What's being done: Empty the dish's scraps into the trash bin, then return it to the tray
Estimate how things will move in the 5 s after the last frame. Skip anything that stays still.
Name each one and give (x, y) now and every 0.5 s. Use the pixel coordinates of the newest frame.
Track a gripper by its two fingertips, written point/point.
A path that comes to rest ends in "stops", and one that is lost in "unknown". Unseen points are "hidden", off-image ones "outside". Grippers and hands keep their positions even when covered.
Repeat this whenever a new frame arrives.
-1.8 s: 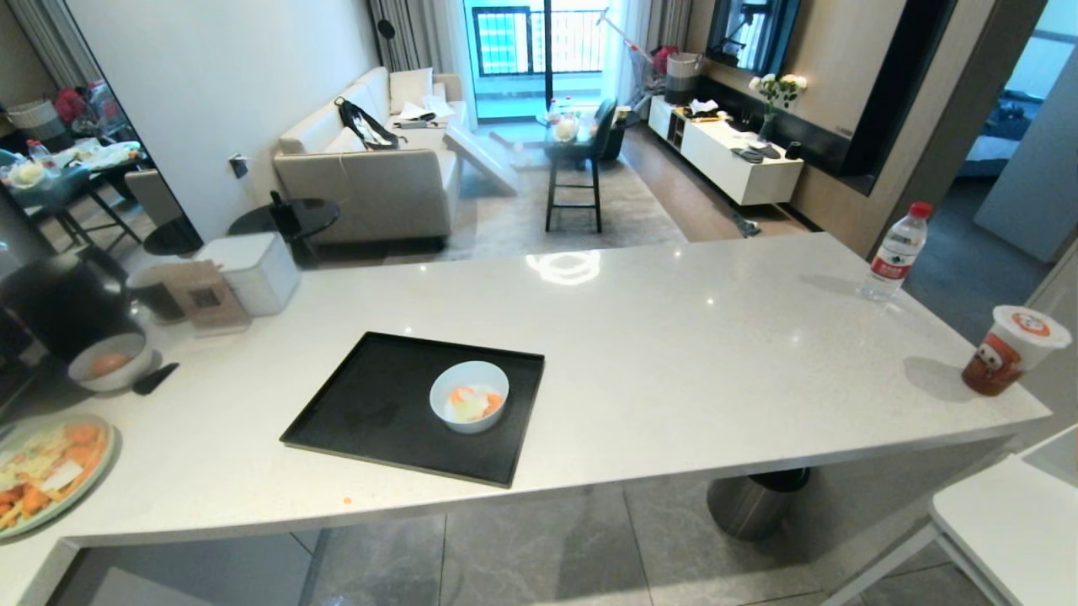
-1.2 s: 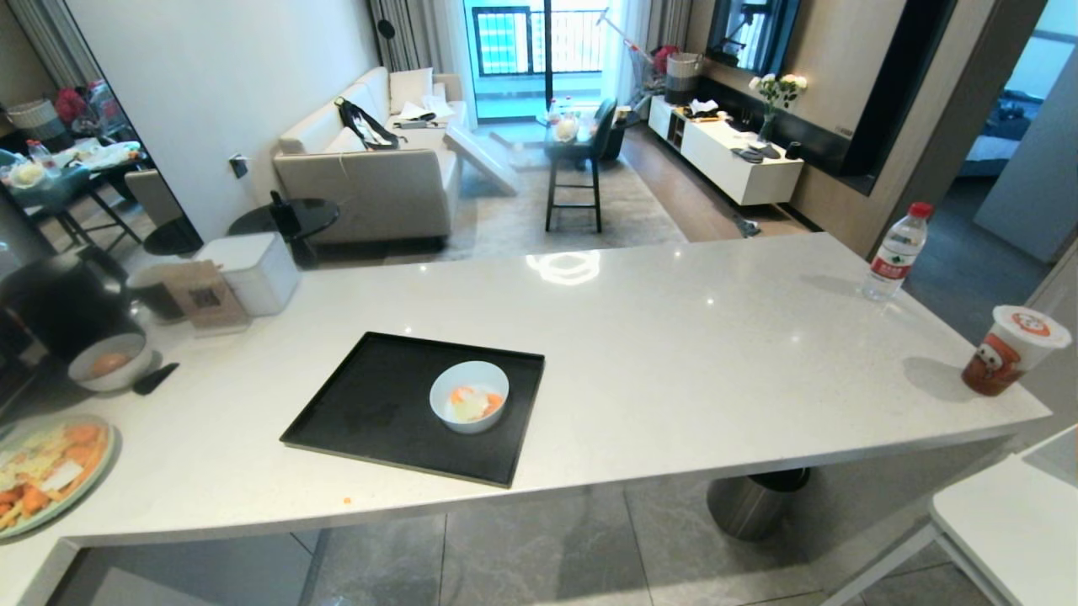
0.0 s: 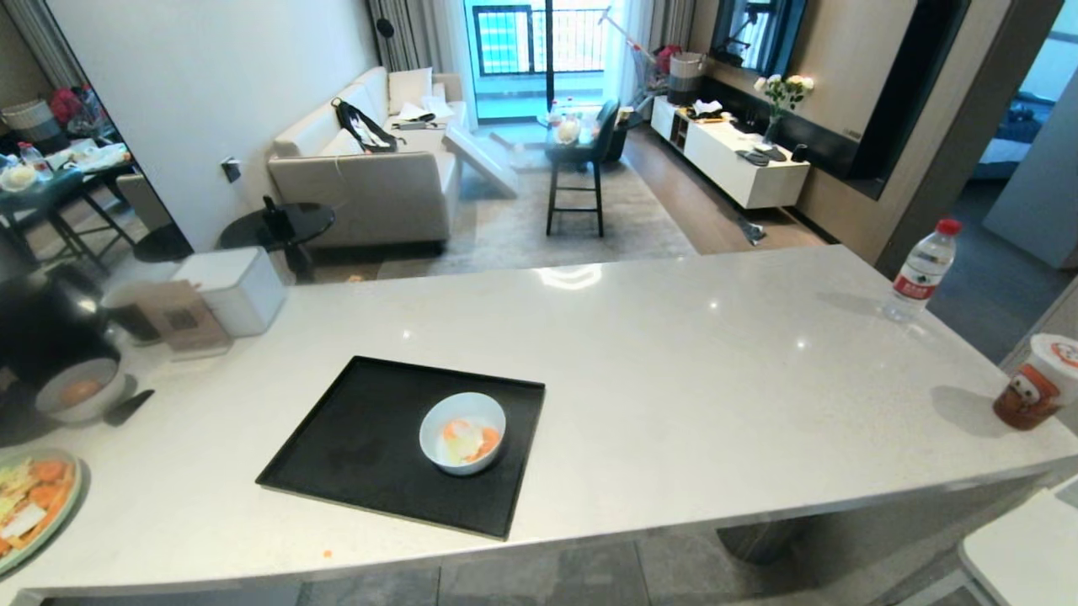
light blue bowl with food scraps: (461, 433) (453, 483) stops
robot's left gripper: outside outside outside outside outside (115, 590)/(118, 592) (253, 515)/(254, 517) (354, 504)/(357, 506) (412, 473)/(414, 474) (403, 470)/(443, 476) (396, 463)/(464, 471)

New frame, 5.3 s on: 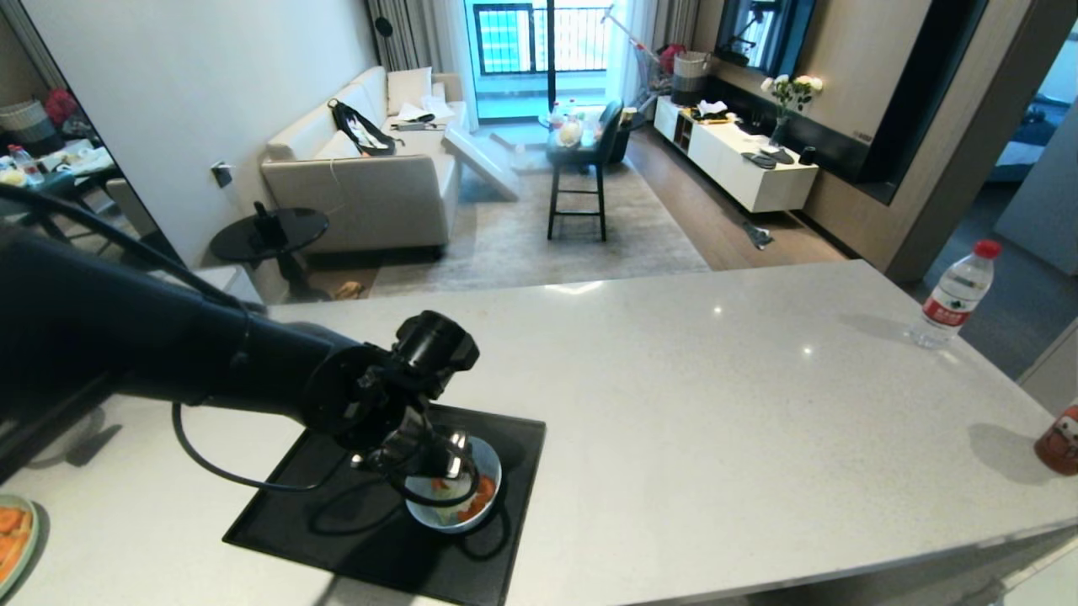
light blue bowl with food scraps: (453, 483) (453, 483) (453, 483) (453, 483) (450, 485) (441, 494) (447, 500) (434, 509) (392, 521) (326, 534) (268, 572)
robot's left gripper: (396, 461)/(467, 467) (369, 463)/(443, 468) (351, 483)/(430, 487) (353, 499)/(432, 504) (373, 502)/(420, 506) (403, 510)/(406, 510) (407, 504)/(410, 505) (393, 509)/(396, 509) (345, 536)/(349, 535) (273, 532)/(277, 531) outside

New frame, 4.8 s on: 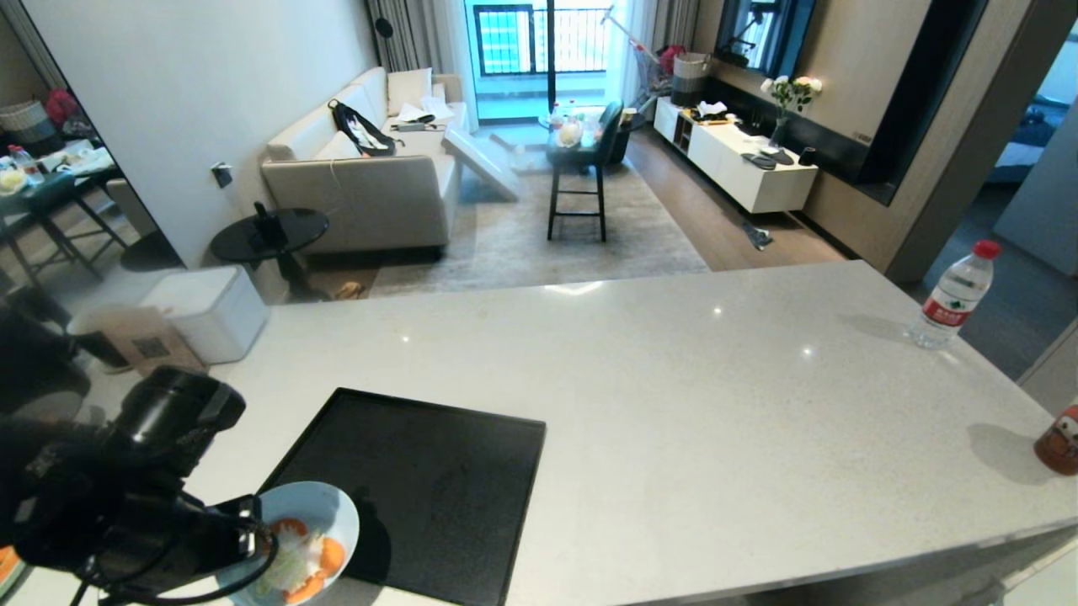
light blue bowl with food scraps: (285, 547) (245, 604) stops
robot's left gripper: (230, 566)/(234, 565) outside outside outside outside outside stops

